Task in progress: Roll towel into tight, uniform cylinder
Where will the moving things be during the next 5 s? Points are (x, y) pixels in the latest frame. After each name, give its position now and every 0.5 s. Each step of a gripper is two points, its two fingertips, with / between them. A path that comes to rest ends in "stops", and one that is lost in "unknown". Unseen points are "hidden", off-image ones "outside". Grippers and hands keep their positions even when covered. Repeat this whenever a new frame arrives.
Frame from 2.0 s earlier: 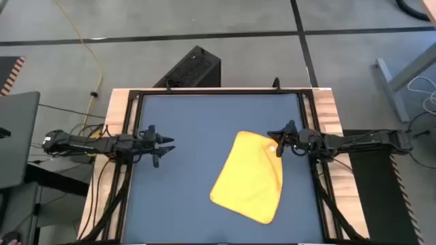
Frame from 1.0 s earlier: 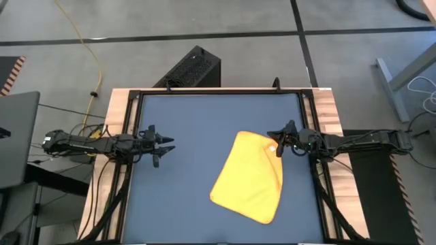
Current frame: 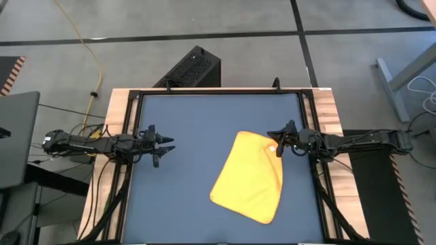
robot's left gripper: (174, 140)/(175, 146) (174, 140)/(175, 146) (174, 140)/(175, 146) (174, 140)/(175, 146) (174, 140)/(175, 145) (176, 140)/(176, 145) (185, 142)/(186, 148) (188, 144)/(189, 150) (188, 144)/(189, 150) (187, 145)/(188, 151) (189, 151)/(189, 157)
robot's right gripper: (266, 133)/(267, 132) (266, 133)/(267, 132) (266, 133)/(267, 132) (266, 133)/(267, 132) (266, 133)/(267, 132) (266, 131)/(267, 131) (263, 136)/(263, 135) (259, 146)/(261, 138) (268, 152)/(267, 145) (269, 151)/(269, 149) (262, 145)/(262, 145)

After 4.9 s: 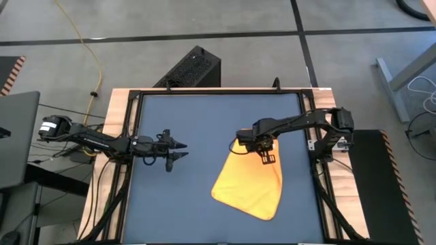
yellow towel: (250, 176) (249, 174) (249, 174) (248, 171) (237, 166) (225, 161) (223, 160) stops
robot's left gripper: (188, 147)/(189, 153) (194, 160)/(193, 167) (217, 186)/(216, 192) (210, 173)/(209, 179) (190, 151)/(190, 157) (182, 143)/(183, 149) (180, 138)/(181, 144) (182, 132)/(184, 138) (189, 163)/(188, 170) (204, 186)/(203, 194) (205, 189)/(204, 194)
robot's right gripper: (265, 147)/(265, 146) (263, 144)/(263, 144) (263, 144)/(263, 143) (265, 144)/(265, 143) (263, 147)/(263, 147) (261, 153)/(261, 151) (260, 153)/(260, 147) (258, 152)/(258, 151) (255, 153)/(255, 153) (258, 154)/(258, 154) (261, 158)/(261, 158)

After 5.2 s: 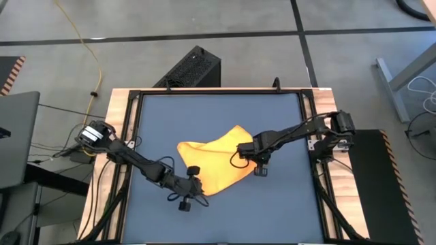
yellow towel: (221, 161) (214, 153) (206, 146) (210, 145) (212, 151) (211, 169) (212, 166) (212, 164) stops
robot's left gripper: (205, 194)/(205, 194) (185, 166)/(185, 166) (166, 123)/(166, 123) (169, 108)/(169, 108) (174, 170)/(174, 170) (176, 163)/(176, 163) (175, 151)/(175, 151) (176, 150)/(176, 150) (180, 145)/(180, 145) (182, 141)/(182, 141) (183, 141)/(183, 141)
robot's right gripper: (261, 161)/(261, 160) (250, 166)/(251, 166) (248, 127)/(248, 127) (245, 113)/(245, 113) (252, 189)/(252, 189) (243, 178)/(243, 178) (244, 157)/(244, 157) (247, 157)/(247, 157) (251, 157)/(251, 156) stops

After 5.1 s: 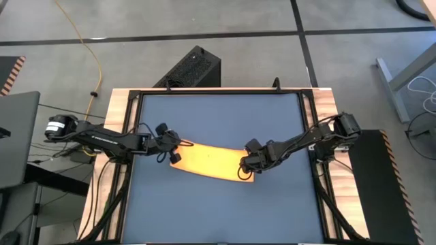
yellow towel: (212, 162) (212, 159) (210, 157) (210, 157) (210, 157) (212, 157) (215, 159) (217, 164) (215, 164) (217, 166) (217, 170)
robot's left gripper: (183, 140)/(183, 140) (179, 133)/(182, 136) (176, 130)/(179, 135) (175, 125)/(178, 130) (178, 126)/(181, 131) (183, 148)/(184, 152) (182, 147)/(184, 152) (190, 136)/(191, 141) (200, 141)/(200, 147) (189, 144)/(190, 149) (193, 129)/(194, 134)
robot's right gripper: (252, 155)/(253, 154) (256, 153)/(260, 151) (255, 152)/(260, 148) (245, 151)/(250, 146) (237, 154)/(241, 149) (242, 149)/(242, 148) (246, 155)/(246, 154) (246, 173)/(246, 173) (238, 166)/(239, 166) (228, 162)/(228, 161) (227, 174)/(227, 174)

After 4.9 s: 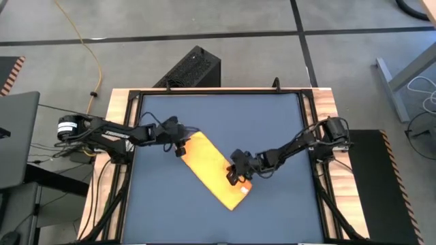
robot's left gripper: (190, 132)/(192, 137) (200, 139)/(200, 144) (204, 146)/(205, 151) (213, 140)/(213, 145) (203, 140)/(203, 145) (202, 135)/(203, 140) (213, 130)/(213, 135) (209, 160)/(208, 166) (212, 158)/(211, 163) (213, 149)/(213, 154) (216, 141)/(216, 146)
robot's right gripper: (228, 171)/(228, 171) (220, 168)/(221, 168) (216, 160)/(216, 160) (216, 148)/(217, 148) (218, 140)/(218, 139) (228, 140)/(228, 140) (232, 137)/(232, 136) (230, 149)/(231, 149) (231, 181)/(231, 180) (231, 179)/(231, 179) (231, 186)/(232, 185)

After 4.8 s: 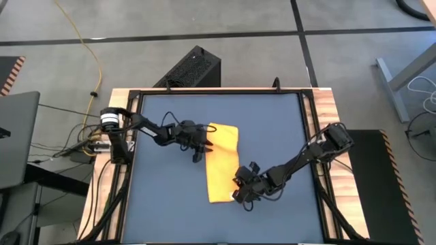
robot's left gripper: (214, 145)/(214, 149) (225, 136)/(225, 142) (235, 134)/(235, 139) (235, 132)/(235, 137) (235, 132)/(235, 137) (235, 132)/(235, 137) (236, 130)/(236, 135) (225, 136)/(223, 141) (199, 174)/(196, 180) (208, 194)/(204, 200) (209, 201)/(204, 208)
robot's right gripper: (233, 181)/(233, 181) (231, 182)/(231, 182) (232, 182)/(232, 182) (234, 186)/(234, 186) (233, 177)/(234, 176) (232, 176)/(232, 176) (229, 177)/(229, 177) (231, 182)/(232, 181) (236, 201)/(236, 201) (240, 207)/(240, 205) (237, 208)/(236, 200)

